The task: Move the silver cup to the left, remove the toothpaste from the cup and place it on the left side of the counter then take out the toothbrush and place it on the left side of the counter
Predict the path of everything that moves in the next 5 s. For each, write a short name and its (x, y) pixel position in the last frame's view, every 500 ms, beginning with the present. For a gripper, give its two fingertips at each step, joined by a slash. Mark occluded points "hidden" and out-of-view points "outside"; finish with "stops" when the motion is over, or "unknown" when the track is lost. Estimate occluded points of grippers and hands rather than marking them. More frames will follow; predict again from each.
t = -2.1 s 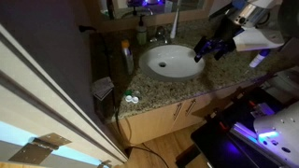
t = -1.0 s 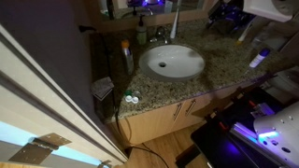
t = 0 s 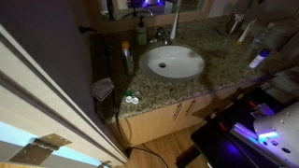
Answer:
black robot gripper: outside outside outside outside outside (256, 2)/(274, 5) (246, 9)/(263, 13) (240, 14)/(256, 19) (237, 17)/(252, 22) (237, 19)/(248, 23) (239, 19)/(244, 21)

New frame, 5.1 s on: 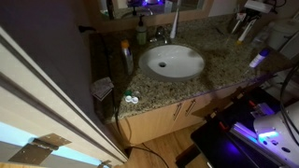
silver cup: (235, 25) (238, 17) (246, 2) hidden (243, 6) (235, 21) (226, 37) (224, 42) (224, 44) stops
white toothpaste tube: (237, 22) (242, 13) hidden hidden hidden (239, 17) (230, 35) (227, 40) (227, 42) stops
blue toothbrush: (234, 18) (238, 9) hidden hidden hidden (234, 11) (225, 28) (222, 33) (222, 36) stops
black robot gripper: (240, 19)/(244, 21) (244, 11)/(248, 12) outside outside outside (239, 11)/(243, 13) (228, 28)/(232, 30) (225, 34)/(229, 35) (224, 36)/(228, 37) (229, 32)/(238, 33) (236, 26)/(251, 26)

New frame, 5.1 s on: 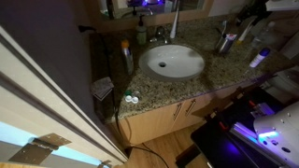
white toothpaste tube: (227, 42) (227, 42) (227, 42) (227, 42) (227, 42) (227, 42) (227, 42) (227, 42) (227, 42) (229, 40) (233, 25)
blue toothbrush: (222, 36) (222, 36) (222, 36) (222, 36) (222, 36) (222, 36) (222, 36) (222, 36) (225, 35) (232, 34) (233, 34)
black robot gripper: (237, 25)/(253, 25) (244, 20)/(260, 19) (240, 24)/(251, 24) (235, 28)/(242, 30) (230, 32)/(234, 36) (227, 32)/(231, 36) (227, 33)/(231, 36) (228, 34)/(230, 36) (230, 34)/(231, 36) (232, 34)/(233, 35) outside

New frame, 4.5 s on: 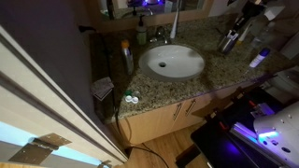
white toothpaste tube: (229, 41) (233, 26) (237, 12) (239, 7) (233, 42) (214, 52) (189, 57) (175, 60) (157, 63) (140, 67) (126, 69)
black robot gripper: (232, 34)/(233, 35) outside outside outside (240, 34)/(242, 36) (220, 39)/(222, 41) (195, 45)/(196, 48) (179, 50)/(181, 52) (160, 54)/(161, 56) (140, 59)/(142, 61) (125, 62)/(127, 64)

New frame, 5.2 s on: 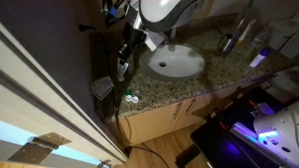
white toothpaste tube: (122, 70) (122, 74) stops
black robot gripper: (121, 63)/(122, 64) (121, 67)/(123, 69) (125, 65)/(131, 62) (128, 63)/(139, 55) (148, 51)/(162, 42) (183, 28)/(196, 24) (203, 13)/(219, 11) (223, 3)/(240, 6) (234, 2)/(252, 5) (254, 7)/(276, 7) (255, 11)/(276, 12)

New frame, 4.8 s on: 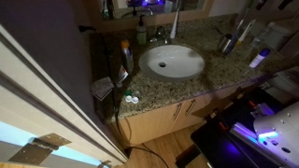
blue toothbrush: (234, 35) (234, 35) (234, 35) (234, 35) (234, 35) (234, 35) (234, 35) (234, 35) (234, 35) (235, 28) hidden
black robot gripper: (258, 9)/(280, 9) (250, 13)/(270, 16) (243, 17)/(260, 22) (237, 22)/(253, 27) (234, 25)/(249, 31) (233, 27)/(246, 33) (233, 28)/(243, 33) (234, 30)/(239, 33) (235, 31)/(237, 32) (238, 21)/(240, 22) outside

